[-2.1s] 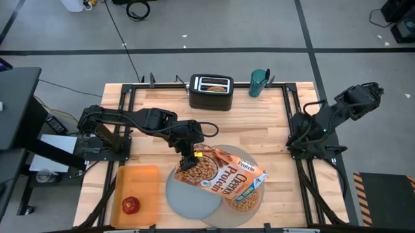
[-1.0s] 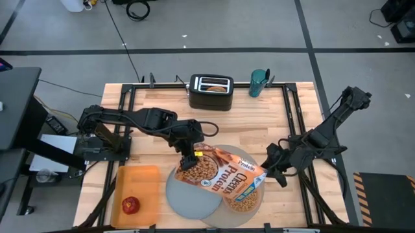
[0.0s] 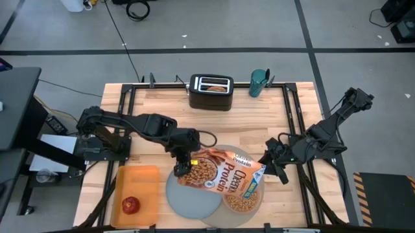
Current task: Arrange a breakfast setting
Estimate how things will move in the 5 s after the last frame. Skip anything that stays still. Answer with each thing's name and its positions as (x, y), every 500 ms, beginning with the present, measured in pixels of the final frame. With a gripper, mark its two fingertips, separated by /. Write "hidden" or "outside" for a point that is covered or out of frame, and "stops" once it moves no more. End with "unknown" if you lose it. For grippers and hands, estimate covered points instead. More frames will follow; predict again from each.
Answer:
orange Cheerios cereal bag: (222, 172) (222, 174) (211, 175) (207, 175) (207, 172) (207, 154) (206, 147) (185, 111) (154, 84) (140, 80) (127, 78)
robot's left gripper: (190, 158)/(191, 167) (188, 160)/(189, 170) (190, 157)/(191, 170) (198, 160)/(198, 171) (198, 164)/(198, 165) (193, 146)/(193, 146) (188, 146)/(188, 146) (165, 114)/(165, 114) (145, 98)/(145, 98) (139, 98)/(139, 98) (126, 93)/(126, 93)
robot's right gripper: (253, 171)/(252, 166) (255, 173)/(253, 168) (255, 175)/(254, 170) (251, 178)/(249, 173) (252, 175)/(250, 170) (263, 136)/(262, 132) (271, 125)/(270, 120) (271, 122)/(270, 118) (270, 120)/(270, 116) (270, 119)/(270, 115) (268, 121)/(267, 117)

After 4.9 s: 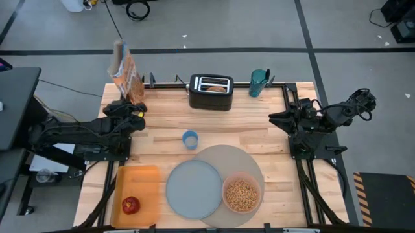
orange Cheerios cereal bag: (128, 78) (126, 80) (134, 81) (126, 81) (129, 83) stops
robot's left gripper: (128, 94)/(128, 94) (126, 96)/(126, 96) (132, 97)/(132, 97) (124, 98)/(124, 98) (129, 104)/(132, 104) (125, 97)/(136, 97) (115, 82)/(128, 83) (119, 63)/(126, 66) (143, 66)/(145, 69) (146, 75)/(148, 79) (146, 78)/(147, 82)
robot's right gripper: (268, 120)/(268, 116) (267, 120)/(267, 116) (267, 119)/(267, 115) (267, 119)/(267, 115) (268, 119)/(267, 115) (268, 119)/(267, 115) (268, 120)/(268, 115) (267, 122)/(266, 117) (252, 118)/(252, 114) (224, 104)/(226, 101) (220, 93)/(222, 89)

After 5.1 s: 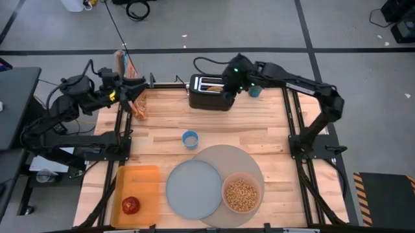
bagel half: (216, 93) (216, 93) (216, 93) (216, 93) (216, 92) (216, 90) (215, 114) (212, 145) (210, 177) (209, 183) (207, 190)
robot's right gripper: (220, 92)/(222, 88) (217, 90)/(218, 86) (216, 90)/(217, 86) (219, 91)/(219, 87) (220, 91)/(220, 89) (220, 89)/(221, 87) (224, 80)/(224, 79) (212, 120)/(212, 118) (212, 168)/(211, 167) (211, 186)/(211, 184) (208, 187)/(207, 186)

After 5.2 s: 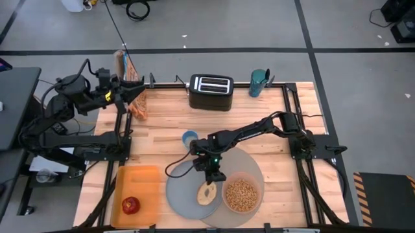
red apple: (131, 205) (131, 205) (131, 205) (131, 205) (131, 205) (131, 205) (131, 206) (131, 207) (130, 208) (126, 213) (140, 203)
robot's left gripper: (145, 83)/(146, 87) (144, 82)/(146, 86) (135, 111)/(135, 115) (134, 147)/(133, 153) (143, 178)/(140, 185) (128, 201)/(124, 208) (130, 200)/(127, 206) (128, 202)/(125, 208) (126, 205)/(126, 207) (122, 209)/(122, 209) (132, 201)/(132, 201)
robot's right gripper: (208, 186)/(207, 184) (211, 185)/(209, 182) (208, 162)/(207, 158) (208, 104)/(210, 98) (212, 98)/(215, 92) stops

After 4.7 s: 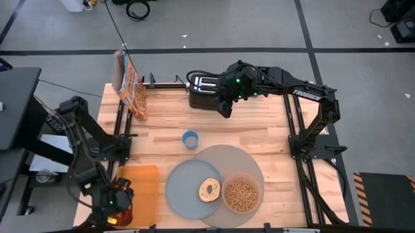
red apple: (123, 216) (151, 195) (174, 181) (188, 186) (186, 189) (185, 192) stops
robot's left gripper: (119, 213)/(118, 214) (146, 189)/(146, 189) (170, 179)/(170, 179) (186, 182)/(186, 182) (184, 186)/(184, 186) (182, 190)/(183, 191) (188, 188)/(191, 196) (197, 160)/(199, 167) (186, 133)/(187, 138) (183, 105)/(185, 108) (182, 93)/(184, 96)
robot's right gripper: (212, 100)/(214, 95) (212, 101)/(214, 95) (213, 94)/(216, 89) (220, 89)/(223, 83) (226, 86)/(229, 80) (232, 86)/(234, 80) (241, 93)/(242, 87) (251, 87)/(253, 82) (252, 82)/(256, 77) (266, 67)/(271, 64) (266, 69)/(271, 66)

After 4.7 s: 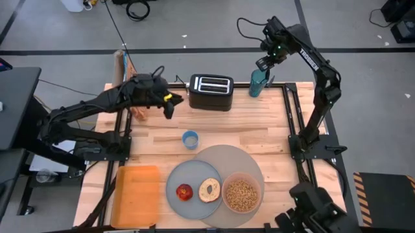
tall teal cup: (258, 83) (258, 83) (258, 83) (258, 83) (258, 83) (257, 84) (254, 86) (252, 89) (249, 89) stops
black spoon: (262, 82) (262, 82) (262, 82) (262, 82) (261, 82) (260, 83) (258, 85) (255, 85) (253, 82) (249, 85) (245, 103)
robot's right gripper: (266, 67)/(271, 64) (266, 71)/(272, 68) (265, 72)/(271, 69) (263, 75)/(268, 72) (263, 75)/(266, 73) (262, 76)/(265, 75) (263, 76)/(264, 75) (262, 78)/(262, 78) (264, 70)/(264, 70) (265, 65)/(266, 64) (271, 62)/(272, 61)

